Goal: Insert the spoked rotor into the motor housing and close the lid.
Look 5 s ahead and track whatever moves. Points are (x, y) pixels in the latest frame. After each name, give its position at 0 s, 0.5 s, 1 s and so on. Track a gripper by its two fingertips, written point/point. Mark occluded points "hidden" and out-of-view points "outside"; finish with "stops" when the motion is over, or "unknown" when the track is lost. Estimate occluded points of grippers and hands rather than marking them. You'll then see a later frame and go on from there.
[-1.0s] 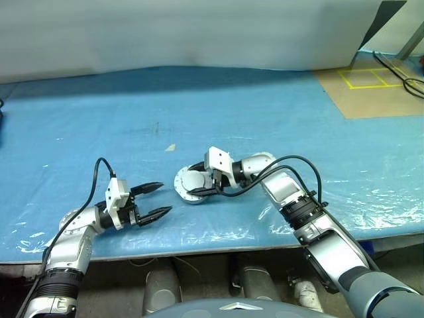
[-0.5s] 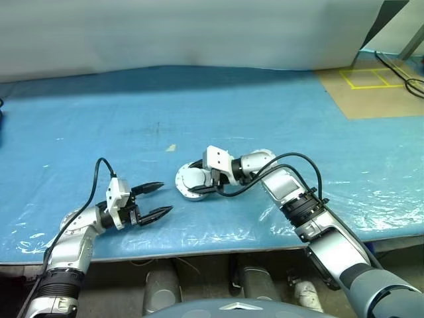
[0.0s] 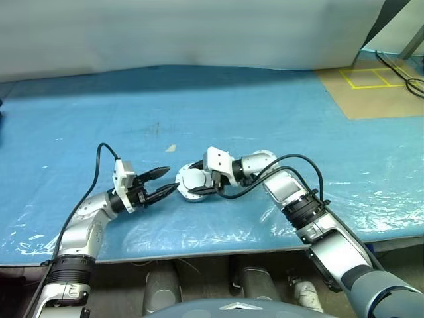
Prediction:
round silver lid: (195, 180) (195, 180) (196, 181) (197, 181) (198, 181) (199, 181) (199, 181) (199, 181) (196, 179) (197, 170) (196, 152)
round metal motor housing: (195, 183) (195, 183) (196, 183) (197, 184) (198, 184) (199, 184) (199, 184) (199, 184) (197, 182) (198, 174) (197, 155)
left gripper: (170, 168)/(180, 184) (177, 185)/(178, 187) (183, 184)/(184, 186) (184, 184)/(184, 186) (186, 184)/(187, 186) (188, 184)/(189, 185) (189, 184)/(189, 186) (188, 184)/(189, 186) (186, 186)/(187, 188) (179, 165)/(178, 169) (180, 157)/(180, 163)
right gripper: (189, 168)/(188, 191) (189, 168)/(189, 191) (190, 168)/(189, 191) (196, 164)/(194, 193) (203, 159)/(196, 185) (217, 171)/(211, 179) (211, 183)/(209, 181) (209, 185)/(207, 181) (211, 180)/(209, 176) (213, 172)/(211, 167) (213, 156)/(211, 150)

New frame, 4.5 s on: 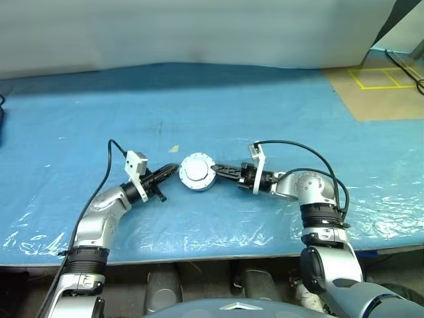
round silver lid: (197, 170) (196, 152) (195, 133) (187, 147) (186, 152) (176, 148) (153, 140) (131, 138) (115, 137) (113, 139) (110, 140)
round metal motor housing: (198, 174) (197, 155) (195, 136) (187, 149) (186, 154) (177, 150) (153, 142) (131, 141) (116, 141) (113, 142) (111, 143)
left gripper: (179, 165)/(178, 169) (180, 157)/(180, 163) (180, 148)/(182, 158) (184, 145)/(182, 158) (187, 147)/(184, 157) (178, 143)/(176, 152) (152, 133)/(151, 141) (125, 126)/(125, 134) (105, 120)/(110, 129) (142, 133)/(151, 147) (179, 146)/(192, 166)
right gripper: (213, 172)/(211, 167) (213, 156)/(211, 150) (213, 140)/(211, 133) (207, 153)/(203, 145) (205, 155)/(201, 148) (210, 147)/(206, 141) (216, 137)/(213, 133) (216, 139)/(213, 135) (219, 140)/(215, 137) (239, 135)/(229, 142) (259, 131)/(243, 146)

